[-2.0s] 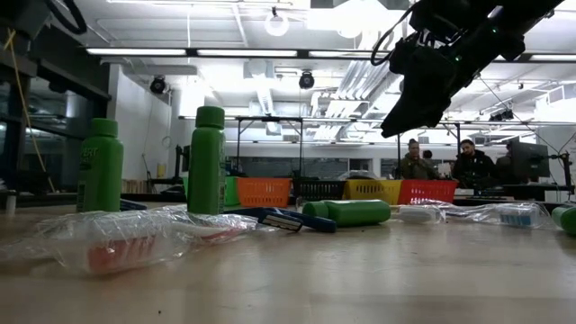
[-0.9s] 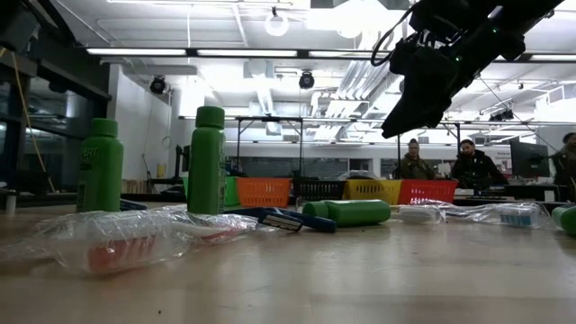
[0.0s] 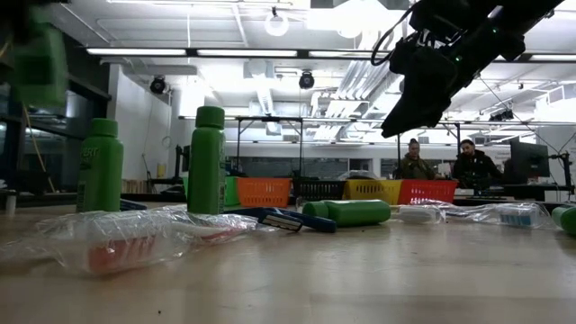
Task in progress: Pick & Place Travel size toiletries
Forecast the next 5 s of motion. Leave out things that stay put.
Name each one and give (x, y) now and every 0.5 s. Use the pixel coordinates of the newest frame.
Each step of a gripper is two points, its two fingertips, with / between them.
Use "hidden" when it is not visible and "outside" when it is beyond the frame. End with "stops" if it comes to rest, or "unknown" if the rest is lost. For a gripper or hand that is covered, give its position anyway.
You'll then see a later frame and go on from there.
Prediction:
green shampoo bottle: (40, 59) (138, 99) (197, 123) hidden hidden hidden hidden hidden hidden hidden hidden
robot's left gripper: (44, 51)/(36, 46) (162, 96)/(163, 95) (202, 134)/(206, 134) (204, 156)/(210, 156) (199, 164)/(206, 164) (200, 172)/(208, 172) (201, 172)/(209, 172) (201, 172)/(212, 172) (200, 166)/(210, 167) (183, 111)/(190, 111) (120, 113)/(115, 114)

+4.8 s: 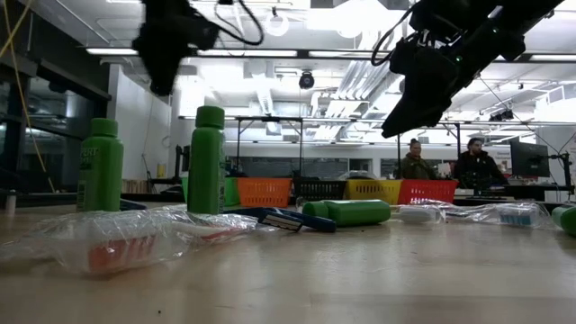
green shampoo bottle: (101, 172) (101, 172) (101, 172) (101, 172) (101, 172) (100, 171) (96, 167) (129, 149) (189, 126) (217, 146) hidden
robot's left gripper: (158, 97)/(164, 97) (87, 139)/(66, 141) (110, 126)/(70, 126) (122, 130)/(75, 129) (132, 148)/(86, 151) (120, 157)/(83, 158) (113, 156)/(93, 156) (153, 105)/(141, 107) (194, 116)/(191, 120) (218, 130)/(222, 131) (211, 158)/(217, 160)

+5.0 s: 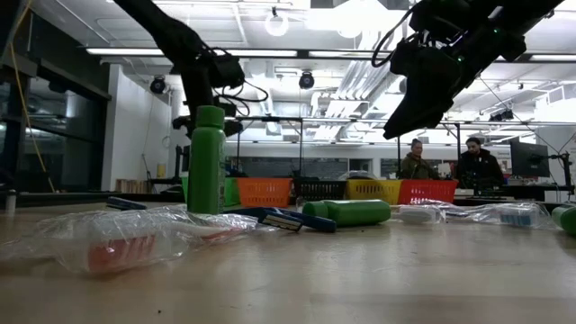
robot's left gripper: (211, 158)/(217, 160) (208, 170)/(214, 172) (205, 173)/(215, 175) (204, 156)/(214, 158) (199, 131)/(209, 133) (207, 116)/(217, 113) (207, 100)/(216, 89) (211, 117)/(228, 102) (217, 82)/(237, 62) (211, 94)/(230, 85) (205, 99)/(232, 87)
robot's right gripper: (385, 132)/(385, 138) (385, 132)/(385, 138) (385, 132)/(385, 138) (387, 134)/(387, 140) (391, 138)/(392, 144) (392, 138)/(392, 144) (391, 138)/(392, 144) (392, 138)/(392, 144) (393, 139)/(393, 145) (398, 143)/(397, 149) (398, 143)/(398, 149)

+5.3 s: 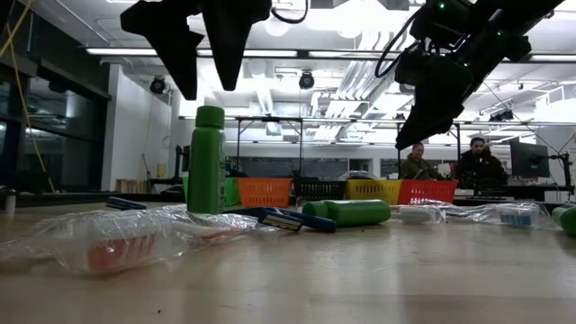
green shampoo bottle: (207, 165) (207, 165) (210, 164) (214, 164) (206, 164) (209, 162) (210, 120) (212, 103) (215, 135) (211, 162) (205, 174)
robot's left gripper: (191, 99)/(227, 89) (204, 132)/(251, 125) (199, 149)/(248, 145) (204, 148)/(238, 145) (183, 166)/(215, 165) (197, 163)/(214, 162) (191, 91)/(199, 91) (207, 103)/(212, 105) (212, 131)/(217, 132) (207, 167)/(212, 167) (197, 177)/(202, 178)
robot's right gripper: (398, 143)/(398, 149) (400, 144)/(400, 150) (404, 146)/(403, 152) (411, 150)/(409, 156) (411, 150)/(409, 156) (413, 151)/(411, 157) (412, 149)/(410, 156) (411, 149)/(410, 155) (410, 150)/(409, 156) (408, 149)/(408, 155) (404, 147)/(404, 153)

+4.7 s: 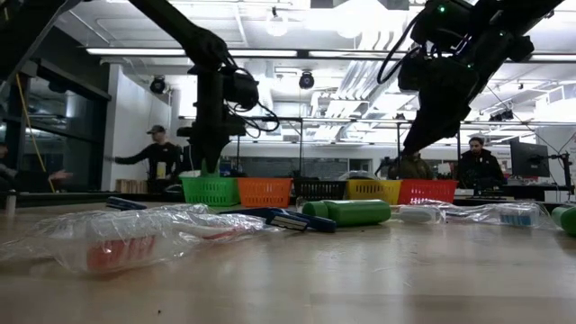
robot's left gripper: (204, 172)/(209, 172) (196, 178)/(201, 179) (192, 173)/(204, 174) (197, 149)/(209, 151) (218, 114)/(229, 115) (229, 107)/(238, 109) (218, 95)/(228, 97) (209, 95)/(217, 97) (206, 96)/(213, 98) (202, 96)/(209, 98) (199, 96)/(206, 99)
robot's right gripper: (405, 148)/(406, 154) (404, 147)/(404, 153) (405, 148)/(406, 154) (440, 159)/(442, 165) (534, 152)/(542, 160) (574, 148)/(574, 158) outside/(572, 166) outside outside/(568, 189) outside/(544, 198) outside/(545, 223)

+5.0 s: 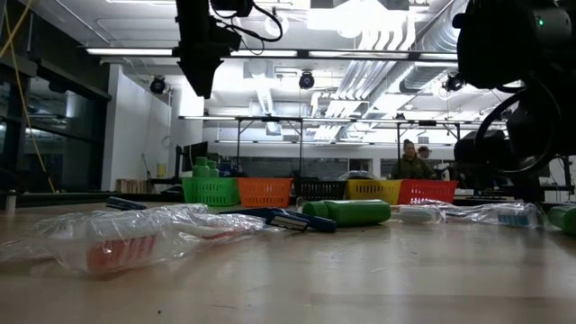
green shampoo bottle: (567, 220) (558, 220) (548, 203) (467, 156) (368, 103) (316, 82) (292, 104) (272, 97) (261, 100) (253, 103) (249, 112)
robot's left gripper: (199, 96)/(206, 99) (197, 97)/(203, 99) (192, 92)/(199, 94) (199, 95)/(206, 93) (243, 97)/(245, 84) (269, 85)/(272, 71) (270, 92)/(274, 78) (271, 99)/(276, 85) (273, 104)/(277, 92) (268, 106)/(270, 100) (260, 111)/(264, 109)
robot's right gripper: outside/(545, 223) outside/(565, 226) outside/(573, 209) (481, 134)/(470, 129) (376, 103)/(371, 95) (330, 81)/(326, 73) (307, 108)/(303, 100) (287, 97)/(283, 88) (280, 95)/(276, 86) (275, 96)/(270, 84) (290, 100)/(285, 70)

